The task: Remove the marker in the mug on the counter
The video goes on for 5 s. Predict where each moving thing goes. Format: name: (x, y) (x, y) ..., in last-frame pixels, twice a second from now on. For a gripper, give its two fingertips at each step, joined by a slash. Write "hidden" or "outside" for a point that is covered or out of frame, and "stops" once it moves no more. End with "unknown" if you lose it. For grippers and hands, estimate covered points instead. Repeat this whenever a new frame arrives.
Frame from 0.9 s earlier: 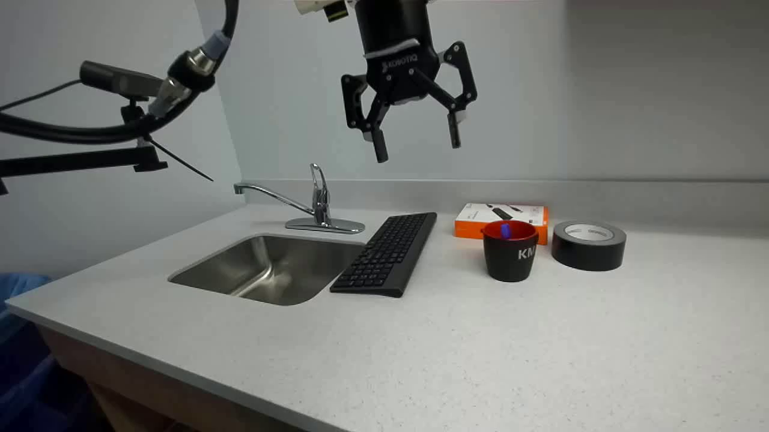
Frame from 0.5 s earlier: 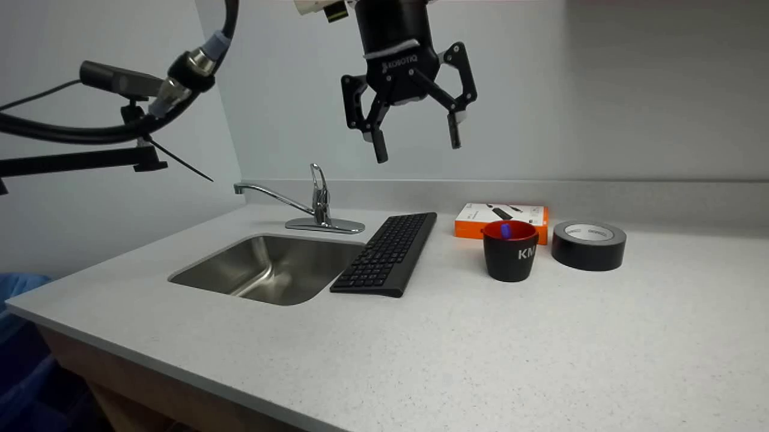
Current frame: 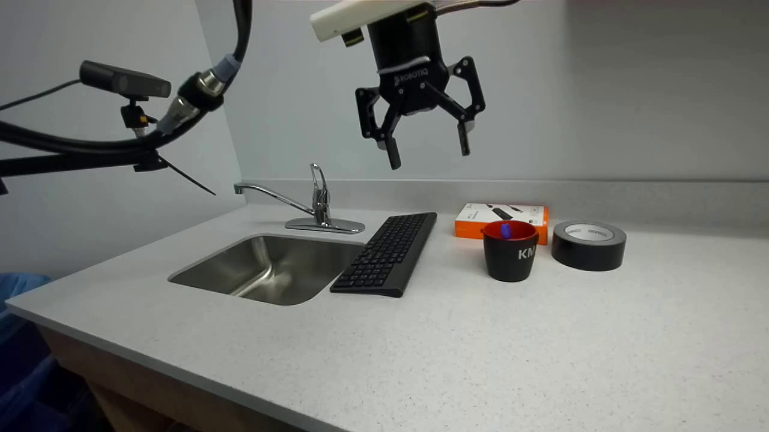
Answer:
blue-capped marker: (507, 245) (507, 245) (507, 245) (507, 245) (509, 243) (512, 241) (514, 239) (481, 218) (448, 197) (438, 259) (442, 277)
black mug with red interior: (509, 251) (509, 251) (509, 251) (509, 251) (515, 251) (521, 251) stops
black robot gripper: (396, 168)/(466, 155) (456, 201)/(524, 192) (461, 206)/(529, 199) (466, 221)/(530, 215) (479, 227)/(526, 222) (493, 232)/(522, 229) (507, 238)/(518, 235) (473, 220)/(485, 217) (439, 202)/(452, 198) (429, 263)/(443, 260) (437, 290)/(452, 288)

